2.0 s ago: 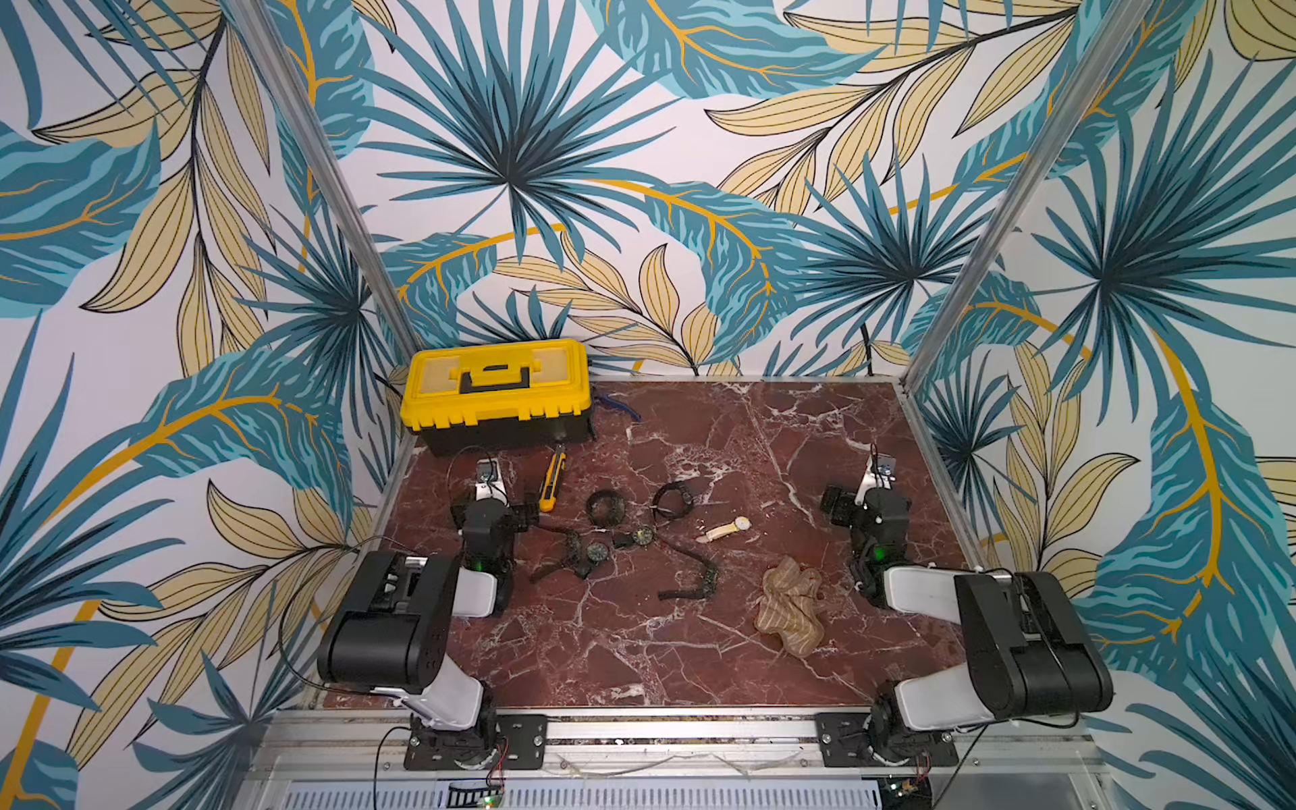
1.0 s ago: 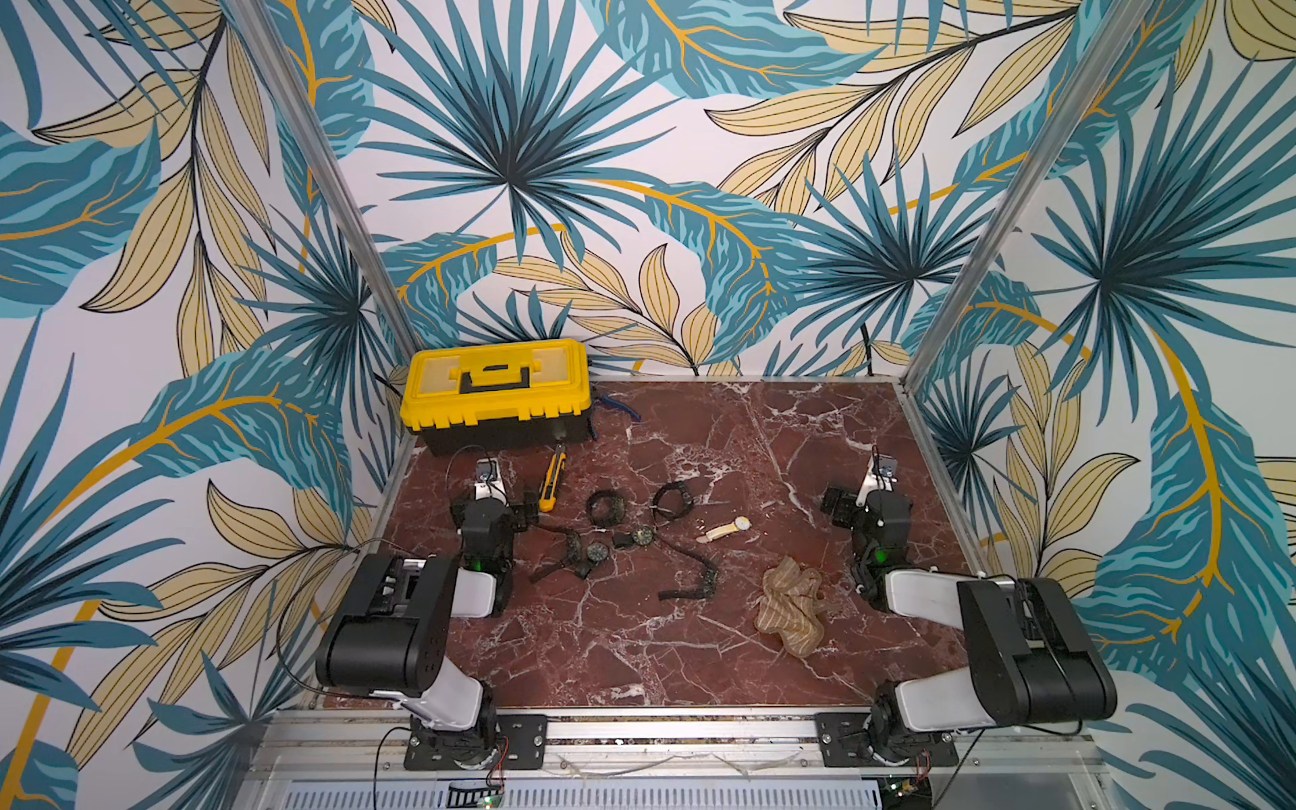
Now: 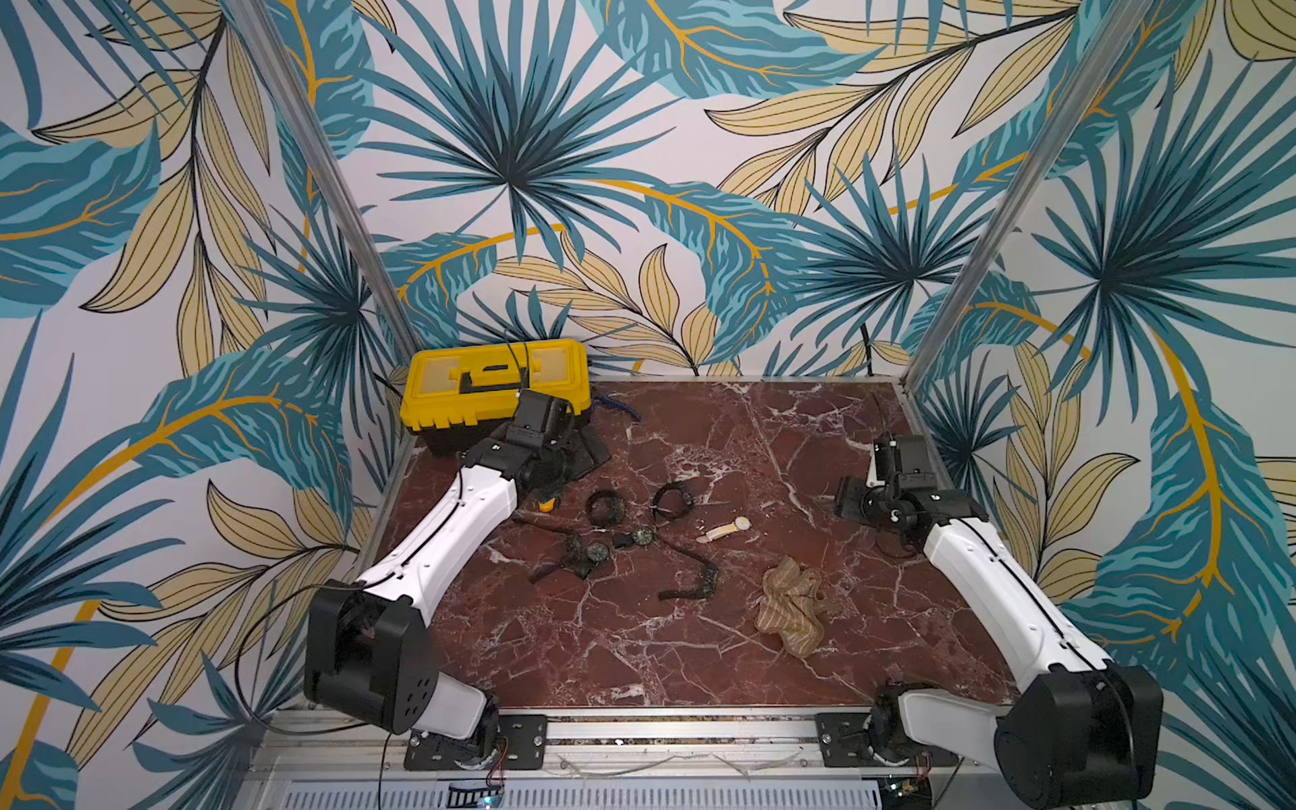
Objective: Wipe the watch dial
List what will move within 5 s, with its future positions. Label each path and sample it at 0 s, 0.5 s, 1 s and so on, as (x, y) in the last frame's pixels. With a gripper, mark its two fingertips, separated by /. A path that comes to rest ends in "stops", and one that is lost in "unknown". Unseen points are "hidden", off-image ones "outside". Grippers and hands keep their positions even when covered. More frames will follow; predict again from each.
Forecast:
black watch with looped strap: (672, 500) (672, 500) (672, 500) (672, 500) (672, 500) (675, 499) (680, 496) (684, 482) (684, 460) (690, 459) (701, 449)
brown cloth: (792, 605) (792, 605) (792, 605) (792, 605) (792, 605) (792, 605) (792, 605) (792, 605) (791, 606) (779, 573) (749, 502)
robot's left gripper: (566, 476)/(607, 448) (639, 494)/(666, 458) (665, 499)/(676, 470) (667, 501)/(675, 475) (670, 497)/(676, 479) (677, 492)/(679, 483) (687, 485)/(688, 482) (688, 467)/(689, 465) (690, 438)/(691, 436) (701, 439)/(702, 438) (715, 428)/(716, 426)
robot's right gripper: (837, 498)/(872, 508) (817, 538)/(854, 549) (800, 548)/(837, 560) (793, 547)/(830, 557) (791, 543)/(827, 553) (789, 543)/(825, 553) (787, 543)/(824, 553) (789, 558)/(822, 567) (778, 580)/(799, 586) (795, 542)/(796, 542) (762, 472)/(763, 472)

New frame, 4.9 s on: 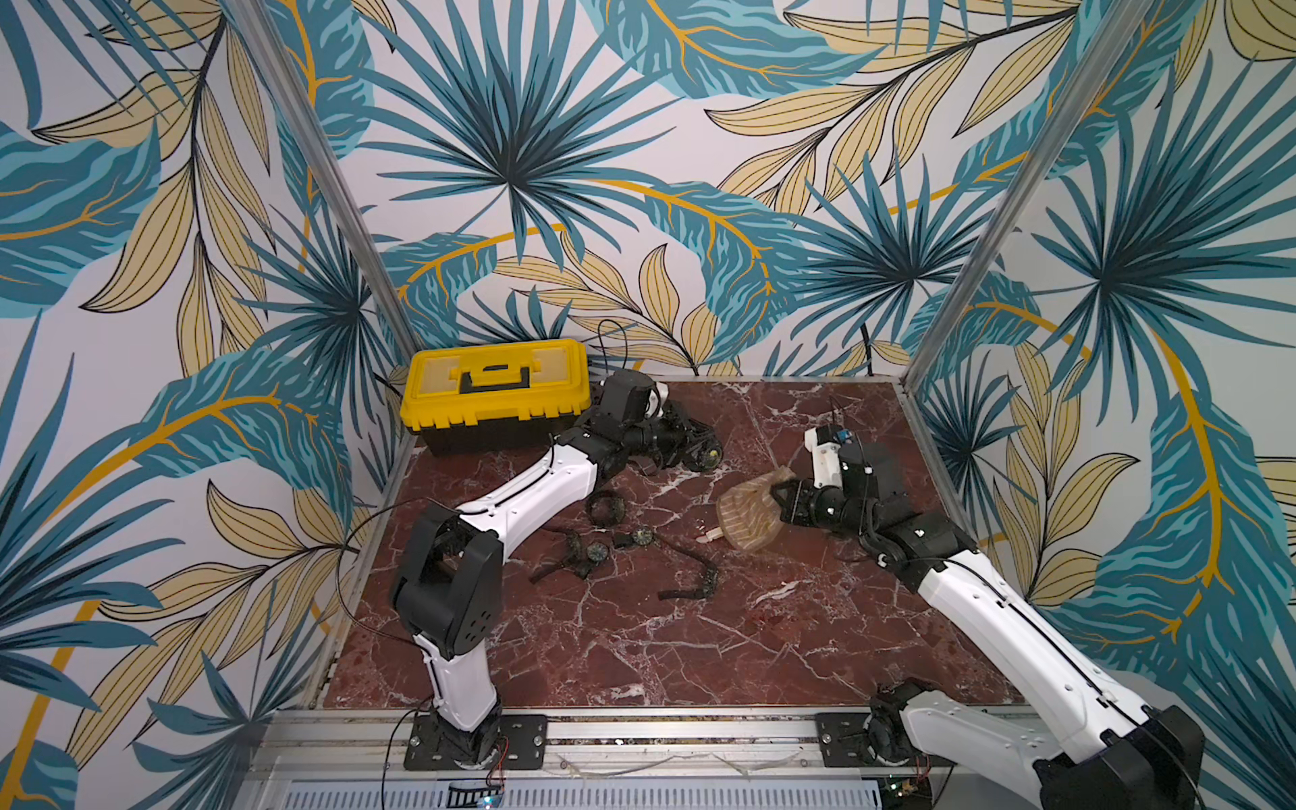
black watch with looped strap: (701, 452) (701, 443) (702, 435) (701, 428) (698, 421) stops
brown cloth: (753, 510) (736, 480) (728, 467) (723, 463) (715, 459) stops
robot's left gripper: (713, 432)/(714, 430) (719, 426)/(721, 424) (718, 420)/(719, 418) (712, 415)/(714, 413) (717, 405)/(718, 403) stops
robot's right gripper: (771, 493)/(772, 493) (739, 448)/(740, 448) (733, 451)/(734, 451) (708, 451)/(709, 450) (720, 438)/(721, 437) (710, 442)/(711, 442) stops

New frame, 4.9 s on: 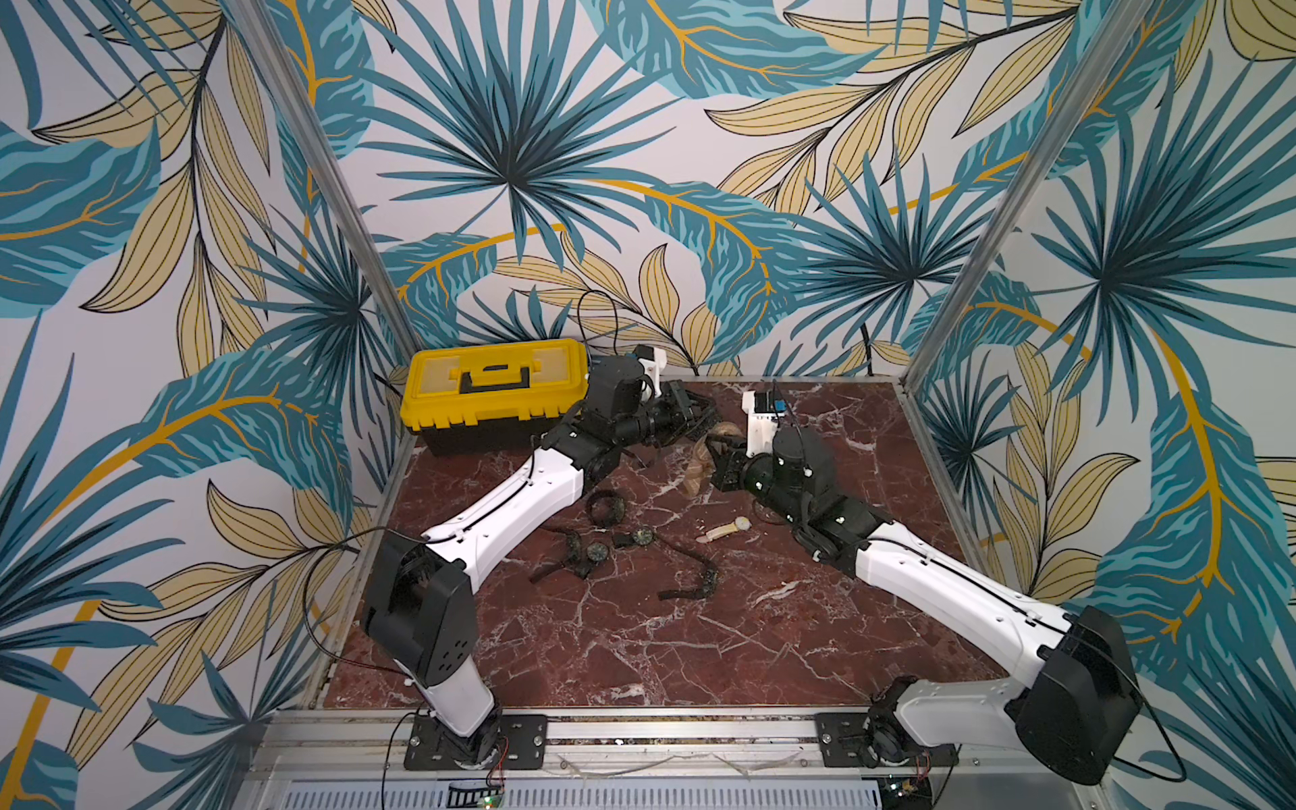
black watch with looped strap: (699, 415) (700, 418) (701, 422) (702, 423) (706, 422) (709, 421) (712, 422) (716, 423) (721, 434) stops
brown cloth: (709, 458) (714, 458) (710, 466) (709, 469) (712, 467) (715, 466) (718, 468) (720, 469) (734, 488) (747, 509) (723, 492)
robot's left gripper: (716, 405)/(718, 403) (718, 406)/(720, 405) (718, 411)/(720, 409) (722, 409)/(723, 408) (720, 415)/(722, 413) (726, 409)/(728, 407) (731, 413)/(732, 412) (736, 412)/(738, 411) (738, 423)/(739, 422) stops
robot's right gripper: (706, 443)/(707, 442) (717, 439)/(718, 439) (706, 451)/(707, 451) (716, 443)/(717, 443) (705, 459)/(706, 459) (719, 445)/(720, 445) (721, 455)/(722, 455) (723, 452)/(723, 452) (755, 456)/(756, 456) (747, 494)/(748, 494) (725, 467)/(726, 467)

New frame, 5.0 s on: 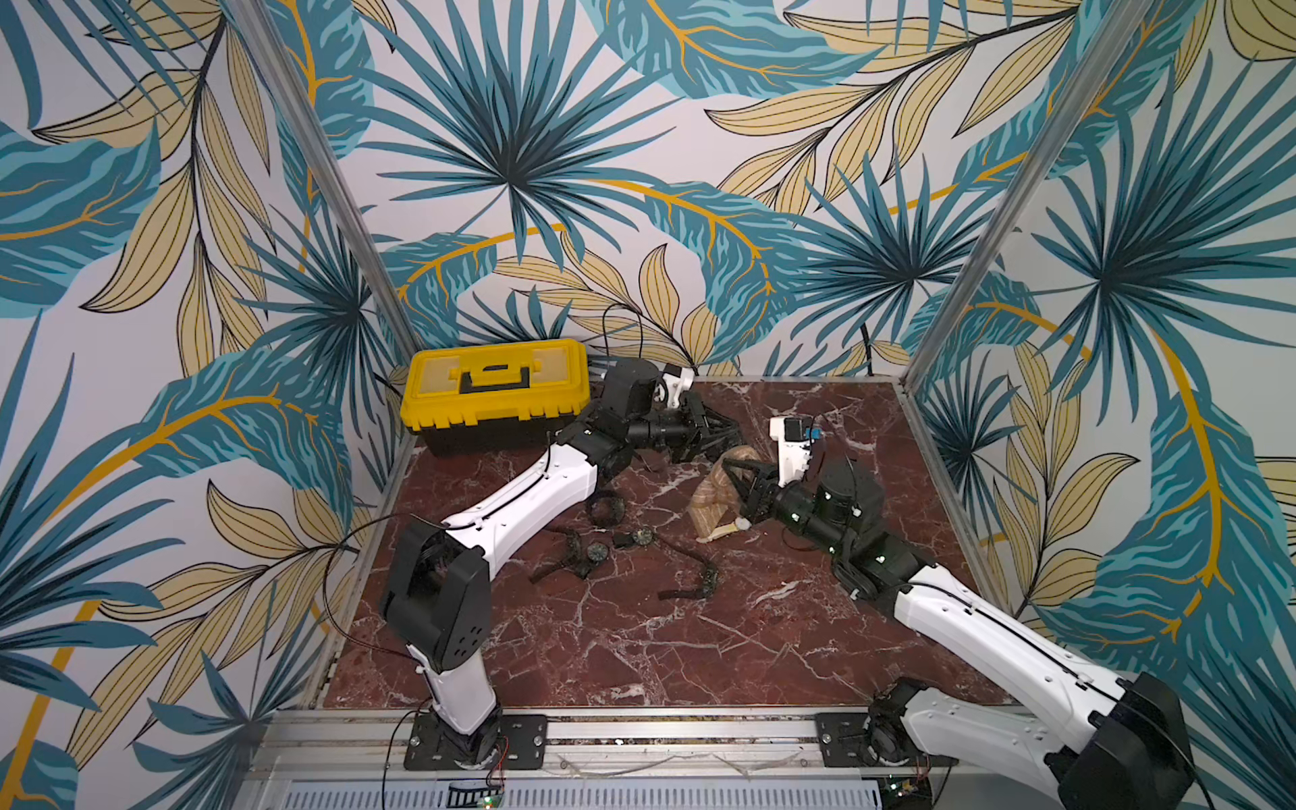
brown cloth: (723, 492) (768, 480) (779, 521) (781, 537) (777, 526) (772, 513) (754, 497) (730, 478) (718, 468) (713, 467) (723, 469)
robot's left gripper: (740, 427)/(741, 426) (740, 434)/(741, 432) (737, 438)/(738, 437) (729, 432)/(730, 431) (713, 427)/(714, 425) (713, 428)/(714, 427) (731, 430)/(732, 428) (737, 431)/(738, 429) (733, 416)/(735, 415) (733, 415)/(734, 414) (744, 424)/(746, 423)
robot's right gripper: (725, 467)/(726, 467) (775, 449)/(776, 449) (795, 515)/(811, 524) (793, 516)/(839, 531) (775, 542)/(814, 551) (790, 533)/(793, 534) (755, 492)/(757, 492) (733, 471)/(734, 471) (721, 450)/(723, 450) (712, 453)/(715, 452) (727, 460)/(730, 459)

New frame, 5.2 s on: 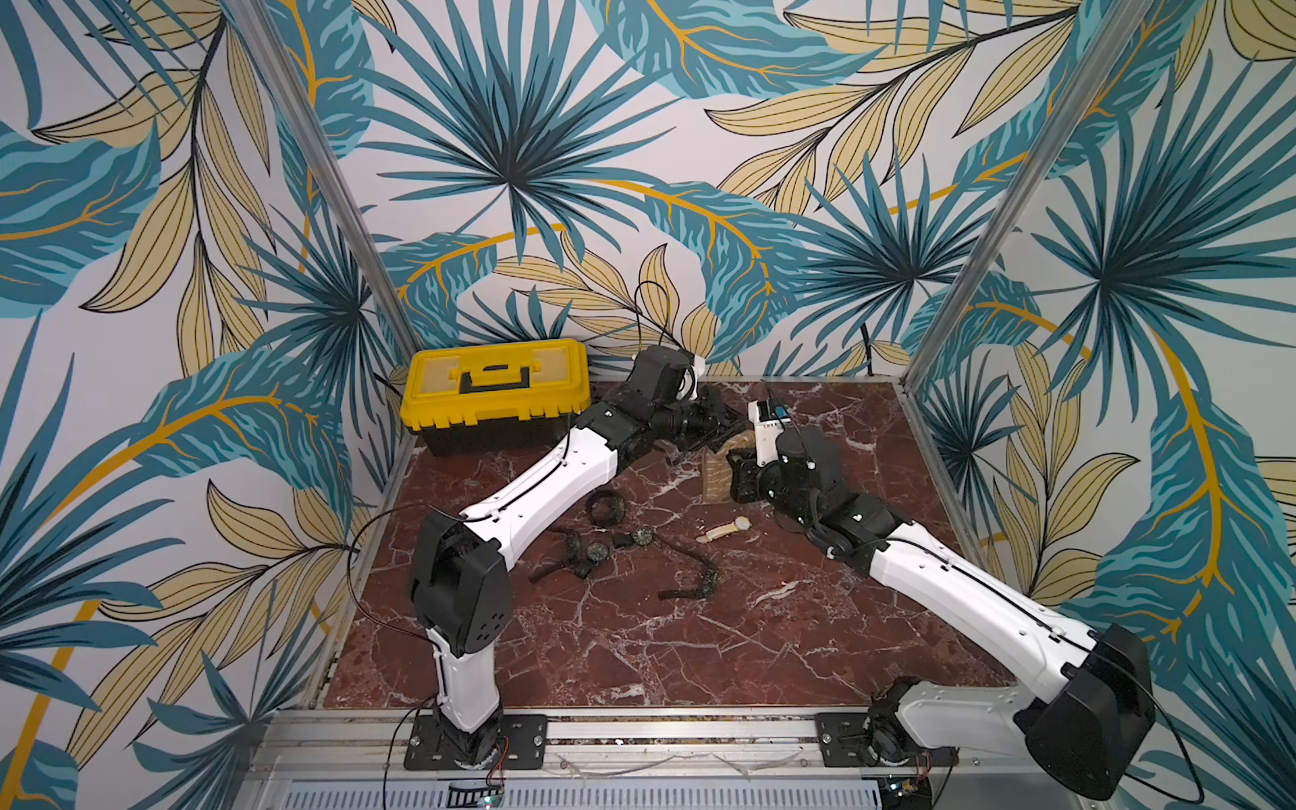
black watch with looped strap: (723, 423) (723, 423) (726, 413) (730, 431) (720, 471) (717, 472) (715, 466) (717, 460) (712, 457) (692, 460) (677, 464)
brown cloth: (725, 468) (719, 462) (714, 451) (739, 460) (769, 433) (770, 494) (741, 498) (757, 488) (784, 480) (817, 482) (810, 495)
robot's left gripper: (745, 422)/(746, 421) (746, 419)/(747, 418) (746, 409)/(747, 409) (747, 420)/(748, 419) (735, 459)/(736, 458) (734, 458)/(735, 457) (738, 457)/(739, 456) (734, 449)/(734, 448) (726, 437)/(726, 436) (700, 446)/(701, 445) (688, 451)/(689, 450)
robot's right gripper: (729, 456)/(732, 455) (729, 444)/(730, 445) (721, 432)/(722, 433) (741, 449)/(742, 449) (775, 427)/(777, 427) (772, 489)/(774, 490) (734, 490)/(735, 490) (742, 476)/(744, 476) (797, 466)/(798, 467) (825, 474)/(827, 475) (816, 485)/(818, 487)

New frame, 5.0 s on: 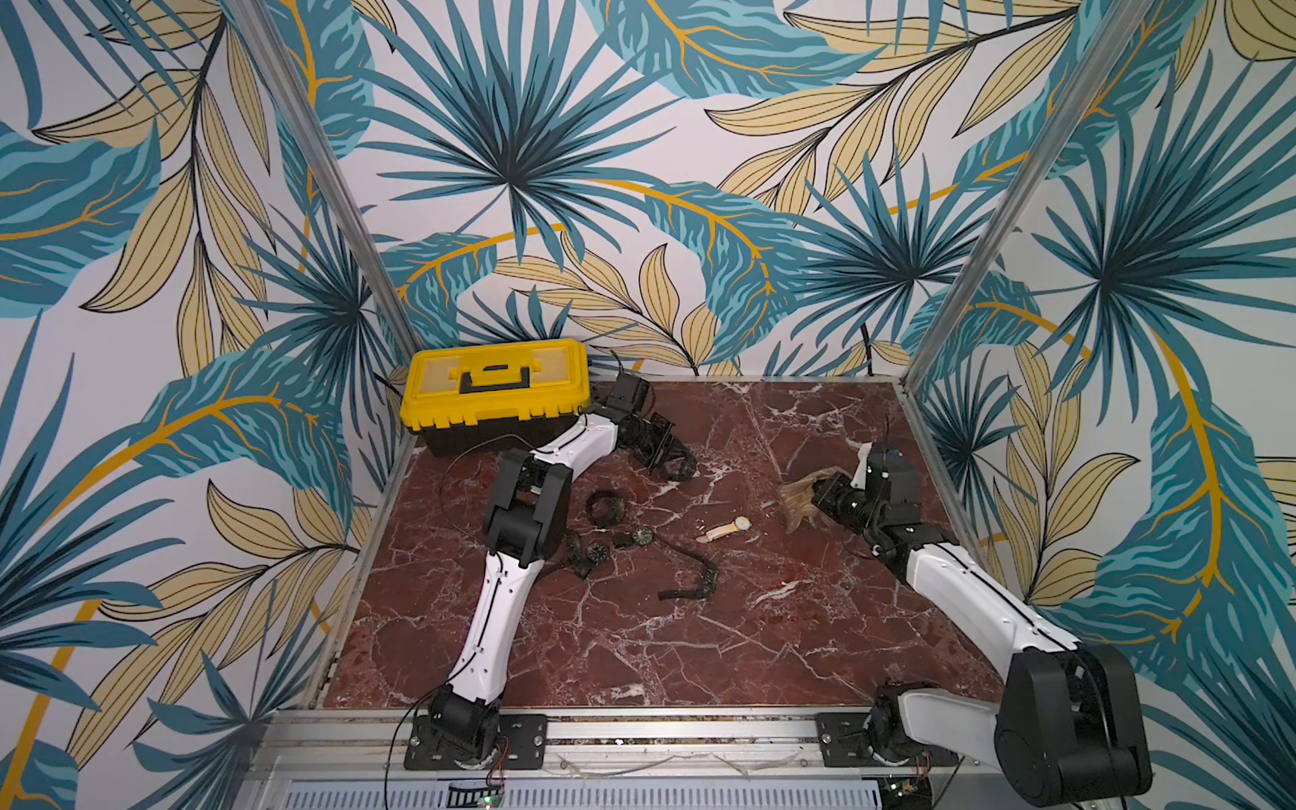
brown cloth: (810, 496) (811, 496) (812, 496) (812, 522) (808, 531) (803, 536) (799, 536) (796, 535) (794, 535) (791, 539) (780, 539)
dark watch with open strap: (697, 585) (697, 585) (697, 585) (697, 585) (697, 585) (697, 585) (697, 585) (697, 585) (698, 588) (699, 588) (707, 544)
robot's left gripper: (687, 452)/(689, 449) (676, 465)/(688, 445) (671, 458)/(693, 430) (673, 470)/(695, 445) (701, 539)/(721, 518) (696, 565)/(713, 546) (695, 574)/(709, 559) (703, 579)/(716, 566) (711, 576)/(716, 570) (710, 571)/(712, 569) (714, 532)/(716, 530)
robot's right gripper: (816, 486)/(817, 487) (813, 487)/(815, 488) (818, 484)/(820, 485) (822, 507)/(825, 508) (819, 518)/(822, 519) (813, 520)/(816, 522) (807, 520)/(810, 522) (805, 518)/(808, 520) (803, 518)/(806, 520) (799, 523)/(803, 525) (791, 530)/(795, 532)

